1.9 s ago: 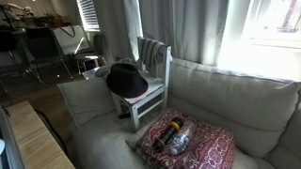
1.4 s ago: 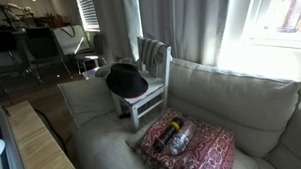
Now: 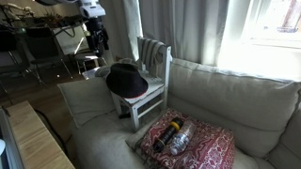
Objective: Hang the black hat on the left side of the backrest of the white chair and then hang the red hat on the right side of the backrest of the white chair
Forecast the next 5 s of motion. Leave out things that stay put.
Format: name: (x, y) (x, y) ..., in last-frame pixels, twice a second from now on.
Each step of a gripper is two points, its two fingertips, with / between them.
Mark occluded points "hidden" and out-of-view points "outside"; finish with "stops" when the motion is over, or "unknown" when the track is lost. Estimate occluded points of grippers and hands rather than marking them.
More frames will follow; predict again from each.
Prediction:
black hat: (127, 81) (127, 81) (127, 81) (127, 81) (128, 81) (128, 80) (126, 69) (120, 52) (122, 51) (127, 32) (132, 16)
gripper: (100, 57)/(107, 50) (107, 66)/(112, 59) (113, 69)/(119, 61) (117, 75)/(122, 68) (120, 73)/(122, 71) (122, 70)/(122, 69) (121, 58)/(122, 58) (115, 40)/(116, 40) (117, 41)/(117, 41) (121, 9)/(121, 9) (122, 4)/(121, 3)

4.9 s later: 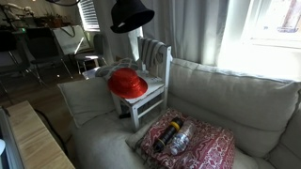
black hat: (132, 15) (135, 20) (137, 23) (138, 34) (140, 42) (141, 48) stops
gripper: (121, 3)/(121, 2) (126, 10)/(125, 10) (126, 12)/(126, 12) (129, 26)/(129, 26) (131, 37)/(130, 36) (131, 40)/(131, 37) (131, 36)/(131, 34) (131, 38)/(130, 37) (129, 48)/(129, 45) (122, 65)/(123, 60) (116, 71)/(119, 64)

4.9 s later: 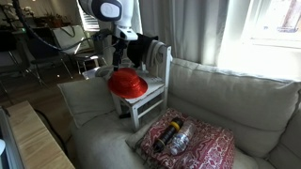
red sequined hat: (127, 83) (127, 83) (127, 83) (127, 83) (128, 83) (128, 84) (136, 82) (143, 78) (148, 64) (153, 50) (158, 35)
gripper: (116, 71)/(119, 64) (118, 74)/(121, 65) (118, 75)/(122, 67) (119, 78)/(122, 70) (120, 80)/(122, 75) (122, 78)/(122, 78) (133, 73)/(134, 73) (137, 71)/(137, 70) (141, 60)/(141, 60) (150, 40)/(150, 39) (156, 23)/(157, 22)

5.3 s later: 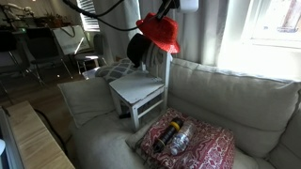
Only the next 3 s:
red sequined hat: (159, 32) (160, 45) (162, 50) (163, 54) (164, 58) stops
gripper: (157, 21)/(157, 21) (159, 35)/(159, 35) (167, 50)/(168, 49) (165, 57)/(168, 53) (166, 59)/(173, 48) (171, 35)/(173, 22) (157, 9)/outside

